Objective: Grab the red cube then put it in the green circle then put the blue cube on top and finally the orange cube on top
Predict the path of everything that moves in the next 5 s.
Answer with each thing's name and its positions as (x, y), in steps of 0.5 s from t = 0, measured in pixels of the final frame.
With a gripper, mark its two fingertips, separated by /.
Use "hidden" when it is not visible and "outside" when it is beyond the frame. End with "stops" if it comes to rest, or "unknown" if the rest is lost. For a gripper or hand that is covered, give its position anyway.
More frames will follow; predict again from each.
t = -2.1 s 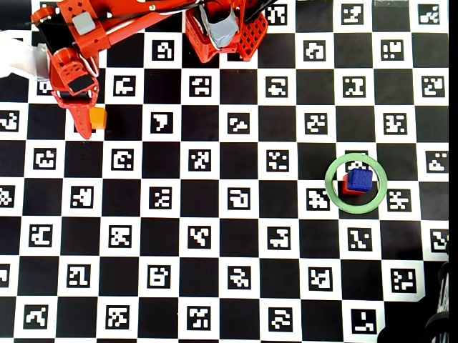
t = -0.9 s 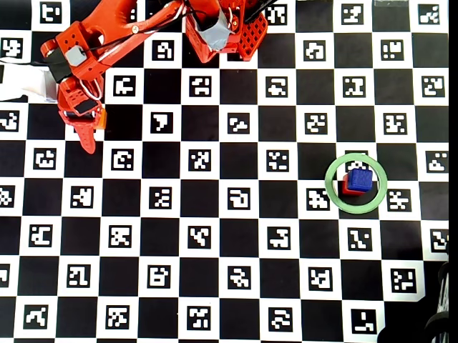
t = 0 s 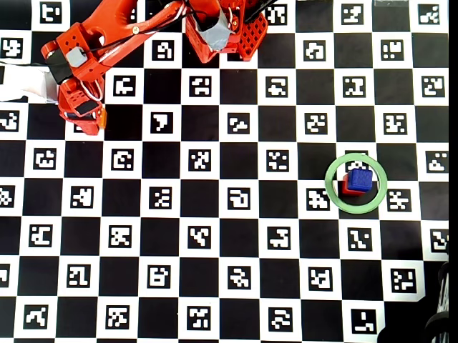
orange cube: (97, 119) (98, 116) (99, 115) (102, 119) (104, 126) hidden hidden (381, 170) (379, 171) (376, 173) (371, 174)
red gripper: (96, 131)/(96, 109) (96, 127)/(97, 108) (97, 124)/(99, 107) (100, 129)/(103, 110) (125, 150)/(129, 129) (220, 185)/(223, 163) (321, 187)/(322, 165) (372, 181)/(374, 161) (377, 182)/(380, 161) (374, 183)/(377, 163) (370, 184)/(372, 163)

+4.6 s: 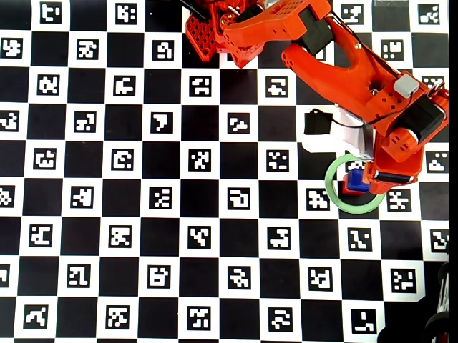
orange cube: (375, 174) (371, 174) (369, 175) (369, 176) (364, 178) stops
red gripper: (374, 184)/(376, 163) (369, 184)/(372, 163) (368, 185)/(370, 165) (367, 186)/(370, 166) (363, 188)/(365, 168) (361, 188)/(364, 168) (360, 188)/(364, 168) (357, 201)/(363, 168) (343, 205)/(350, 163) (327, 205)/(334, 158) (310, 204)/(317, 152)

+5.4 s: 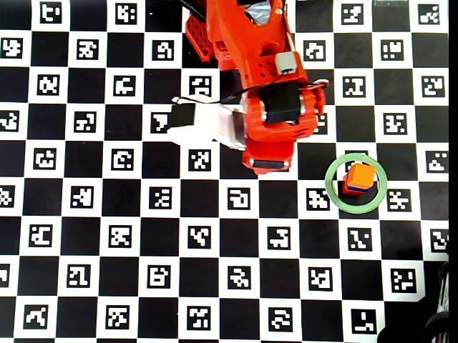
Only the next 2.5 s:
red gripper: (268, 161)/(268, 148) (253, 155)/(251, 146) (240, 159)/(236, 155) (234, 169)/(228, 169) (233, 151)/(228, 151) (234, 129)/(229, 129)

